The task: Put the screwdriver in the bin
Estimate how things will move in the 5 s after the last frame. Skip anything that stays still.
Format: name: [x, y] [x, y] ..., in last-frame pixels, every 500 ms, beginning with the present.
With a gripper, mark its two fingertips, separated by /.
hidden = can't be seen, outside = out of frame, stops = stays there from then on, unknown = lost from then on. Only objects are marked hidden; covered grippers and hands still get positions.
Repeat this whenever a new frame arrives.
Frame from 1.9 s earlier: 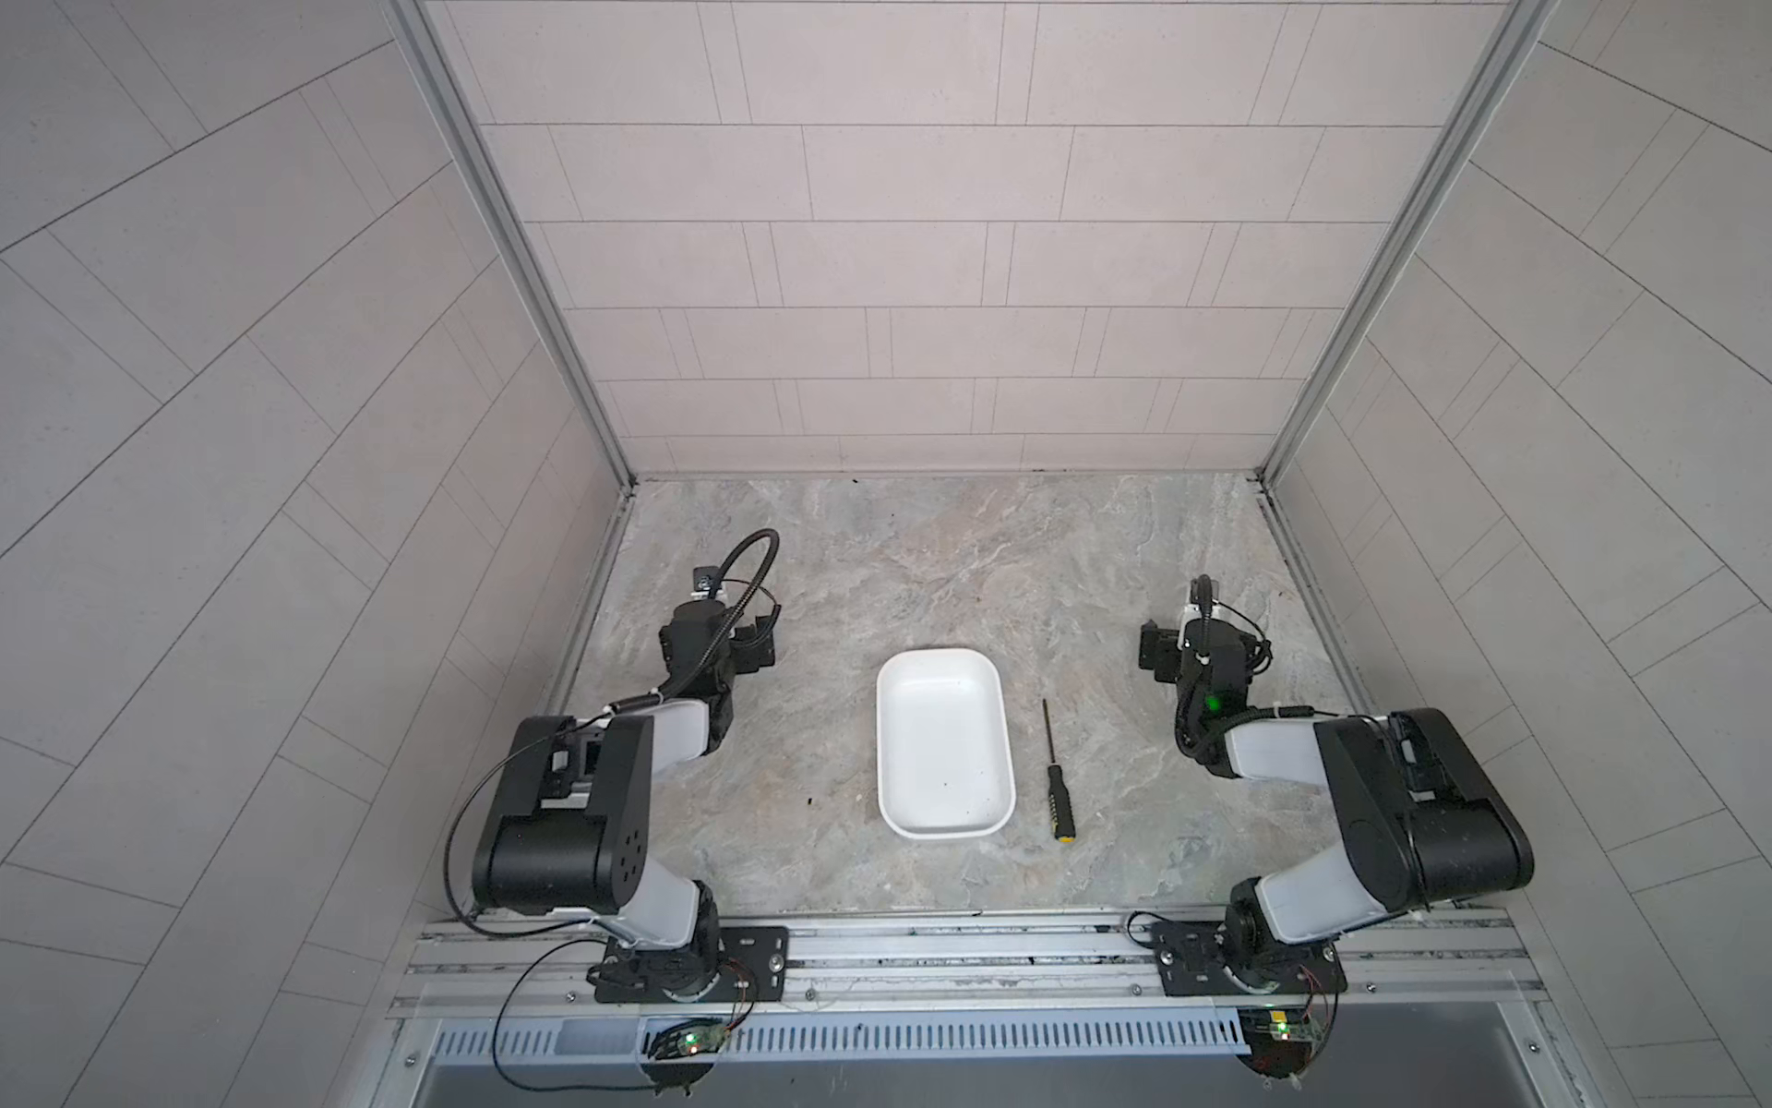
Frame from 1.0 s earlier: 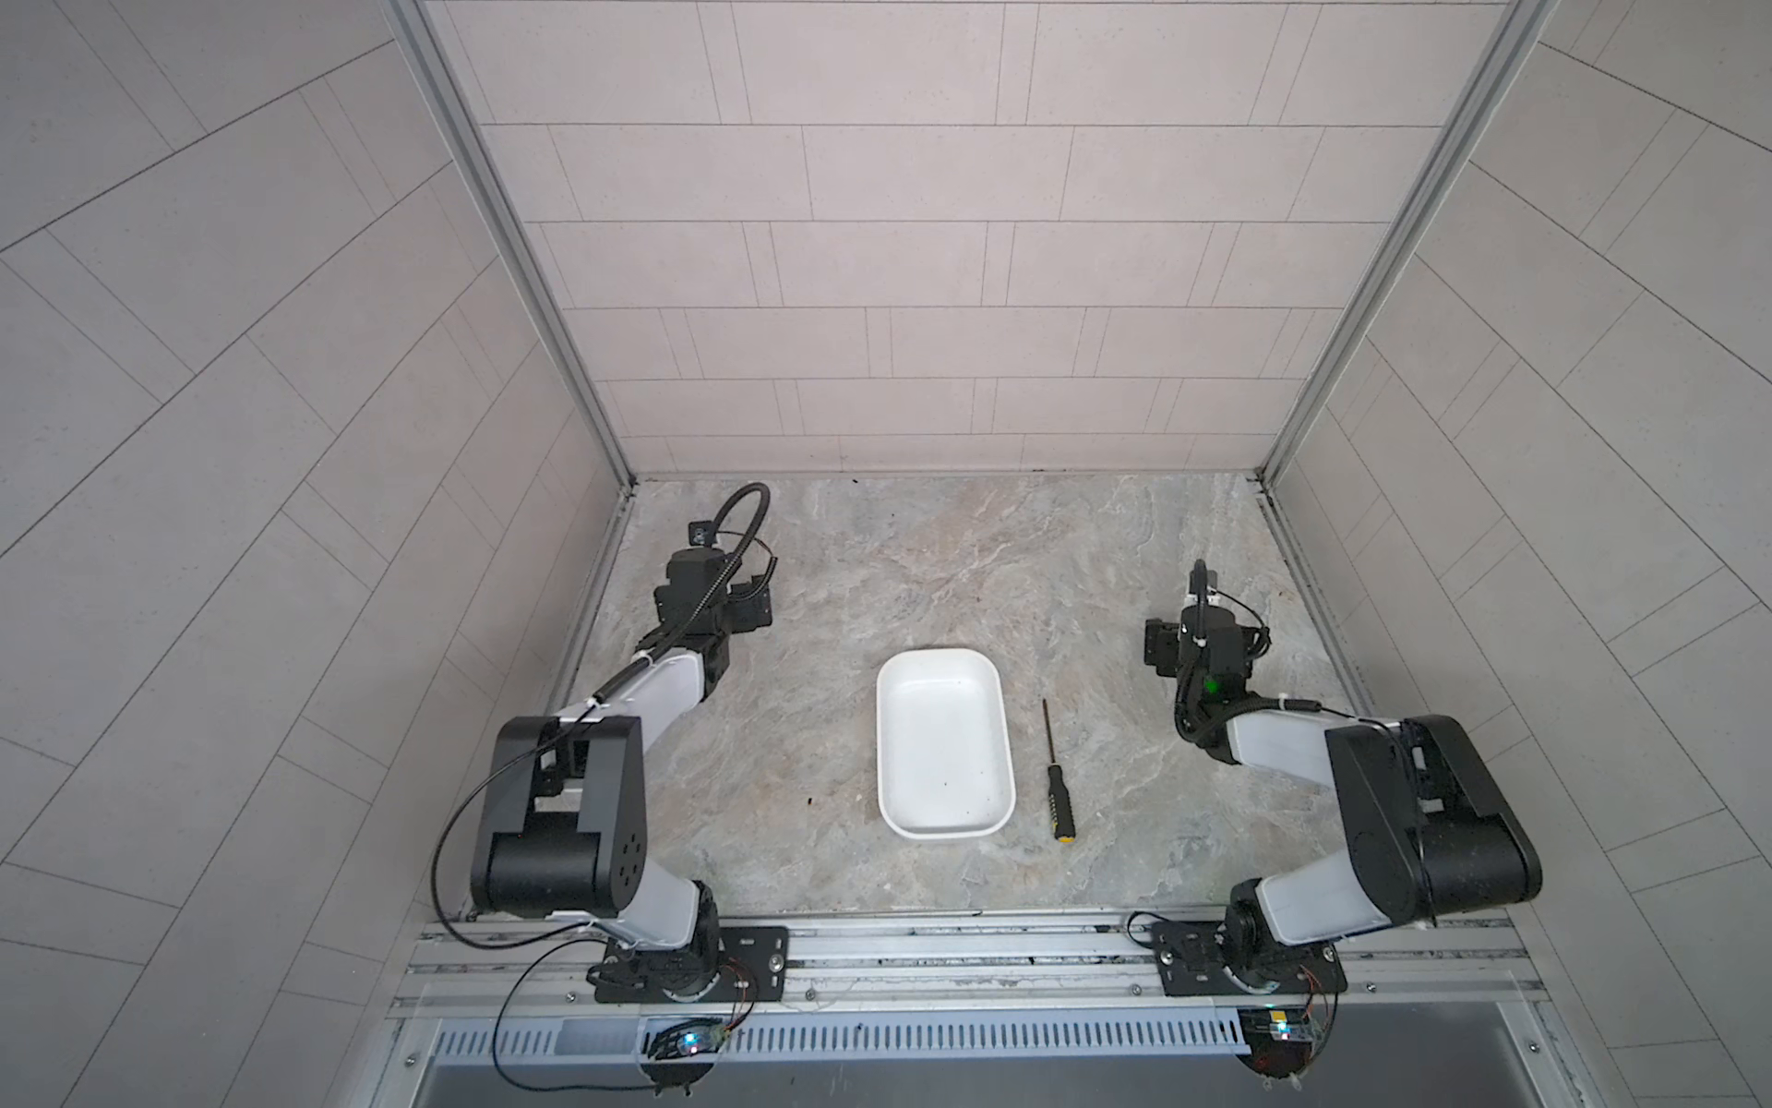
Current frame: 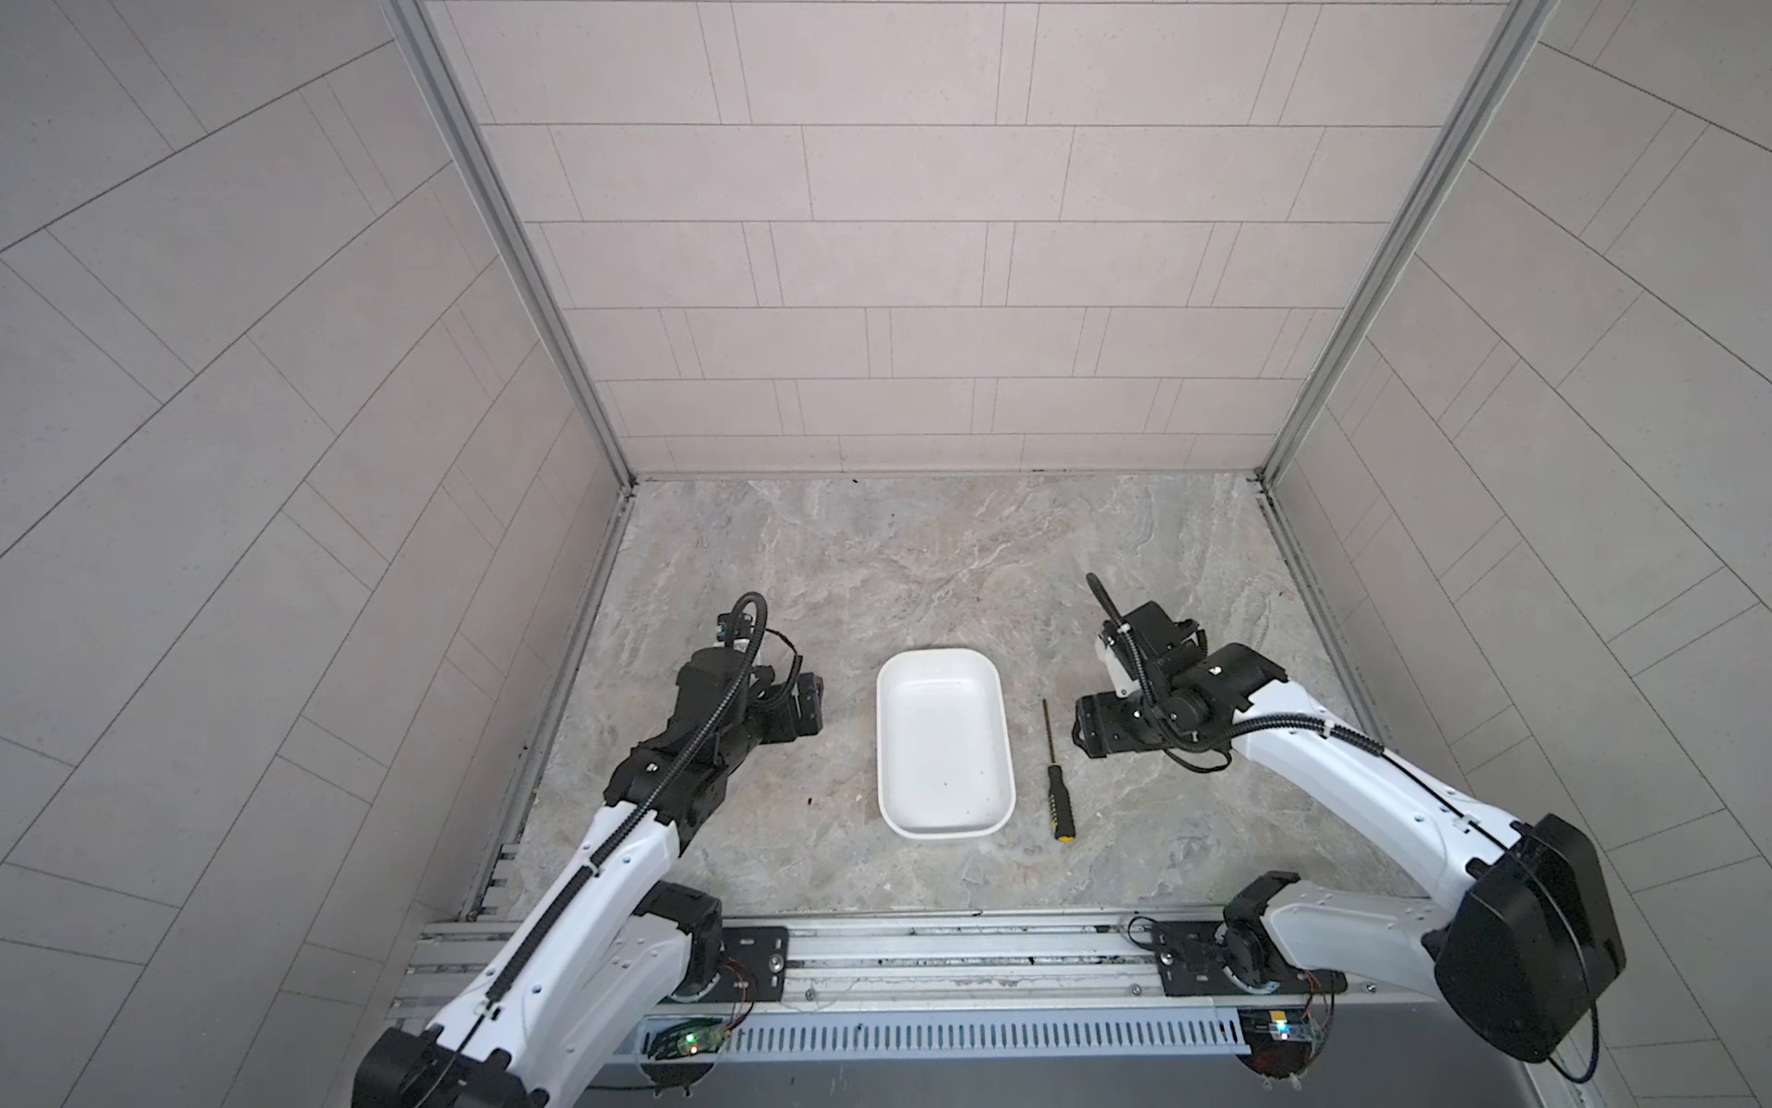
black and yellow screwdriver: [1055, 776] [1055, 776] [1055, 776] [1053, 776] [1052, 776] [1054, 776] [1075, 691] [1018, 692] [971, 725] [954, 745] [945, 762]
left gripper: [736, 690]/[817, 690] [746, 697]/[826, 699] [759, 696]/[837, 705] [781, 695]/[854, 715] stops
right gripper: [1077, 726]/[1155, 706] [1054, 786]/[1122, 769] [1047, 802]/[1105, 788] [1047, 794]/[1089, 785] [1048, 794]/[1078, 786] [1052, 795]/[1076, 787] [1065, 720]/[1093, 716] [1007, 723]/[1034, 720] [960, 753]/[987, 750] [943, 771]/[970, 768] [934, 785]/[959, 782]

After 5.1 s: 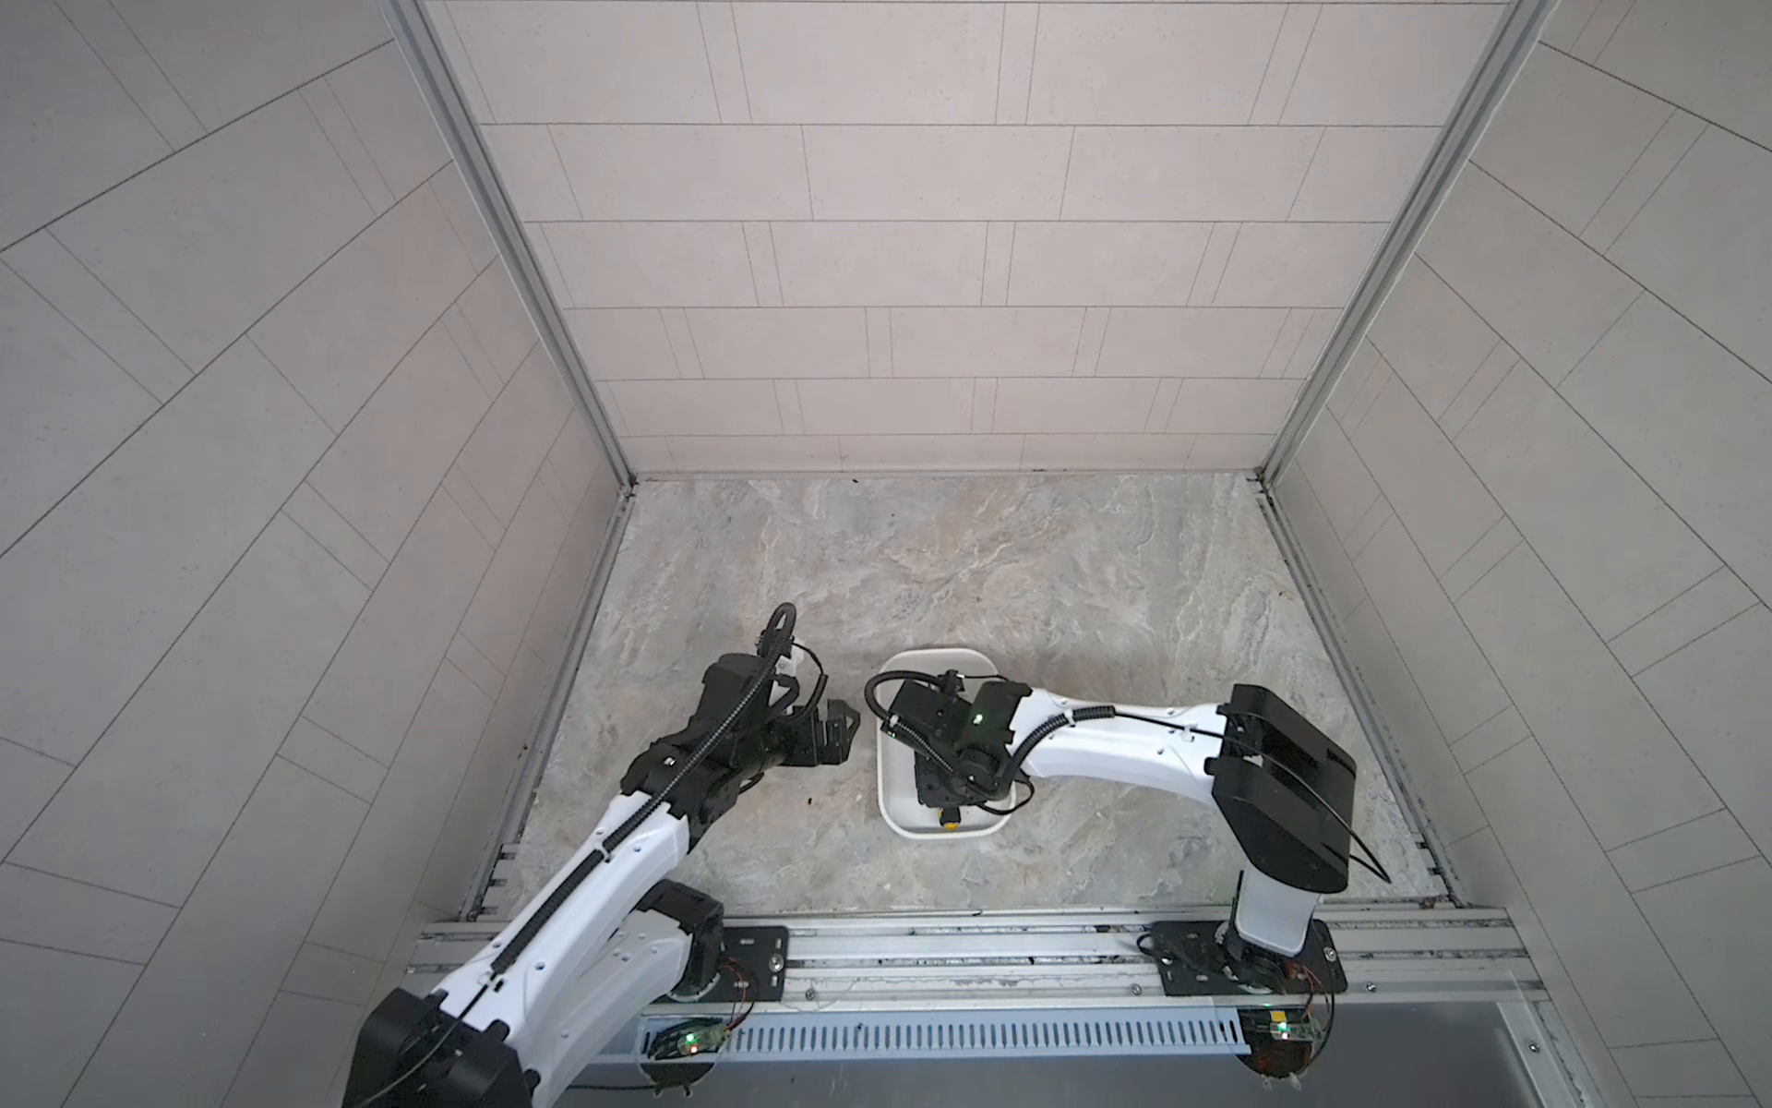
left gripper: [786, 695]/[858, 717] [786, 695]/[858, 717] [786, 695]/[858, 717] [775, 684]/[847, 704] [765, 644]/[840, 660] [761, 618]/[842, 632] [718, 620]/[798, 627] stops
right gripper: [933, 787]/[958, 784] [919, 789]/[969, 784] [916, 789]/[969, 784] [952, 720]/[1008, 712] [1094, 672]/[1150, 670] [1188, 654]/[1240, 656] [1185, 642]/[1236, 645] [1174, 629]/[1224, 632] stops

